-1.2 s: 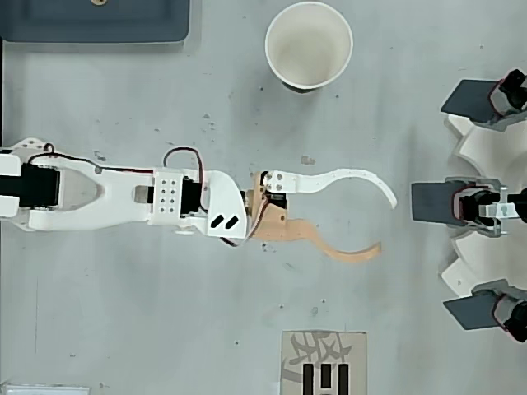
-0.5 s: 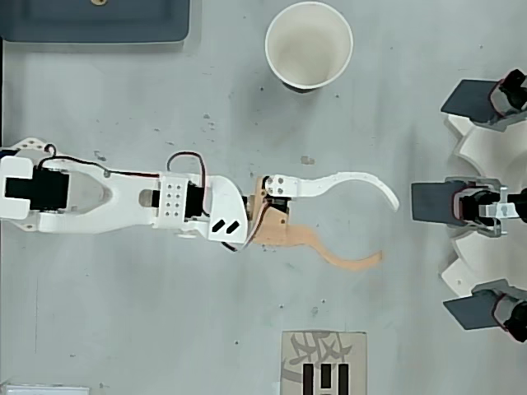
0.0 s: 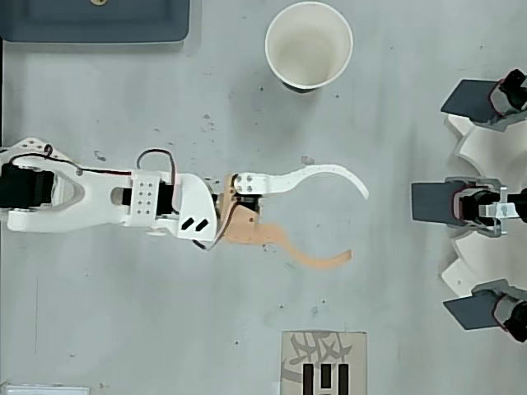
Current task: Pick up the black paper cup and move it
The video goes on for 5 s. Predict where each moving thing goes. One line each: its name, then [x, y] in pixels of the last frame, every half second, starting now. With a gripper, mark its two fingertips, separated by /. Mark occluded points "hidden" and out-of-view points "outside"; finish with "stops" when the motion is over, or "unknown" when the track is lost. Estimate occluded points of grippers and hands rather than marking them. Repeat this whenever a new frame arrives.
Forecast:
gripper: [332, 221]/[334, 202] [292, 227]/[295, 204] [257, 223]/[260, 190] [247, 194]/[246, 144] [243, 159]/[233, 96] [253, 130]/[237, 68] [278, 103]/[258, 41] [298, 87]/[277, 27] [307, 68]/[283, 13] [314, 56]/[291, 4] [316, 52]/[302, 20]

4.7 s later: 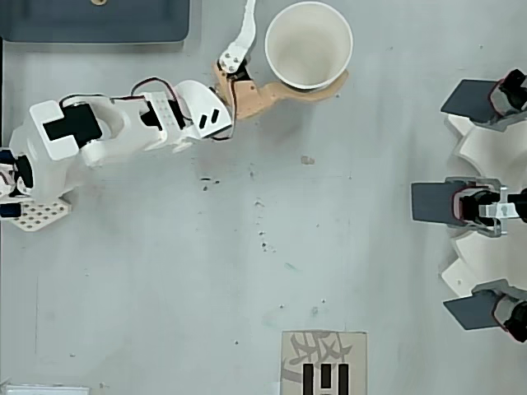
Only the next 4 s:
black paper cup with white interior: [309, 47] [304, 49] [300, 50] [296, 52] [272, 68] [252, 96] [247, 127] [259, 175] [295, 197]
gripper: [315, 52]/[294, 7] [316, 52]/[306, 28] [316, 53]/[310, 41] [301, 54]/[295, 42] [277, 69]/[272, 55] [261, 99]/[256, 85] [254, 131]/[250, 116] [262, 181]/[261, 163] [298, 202]/[299, 184]

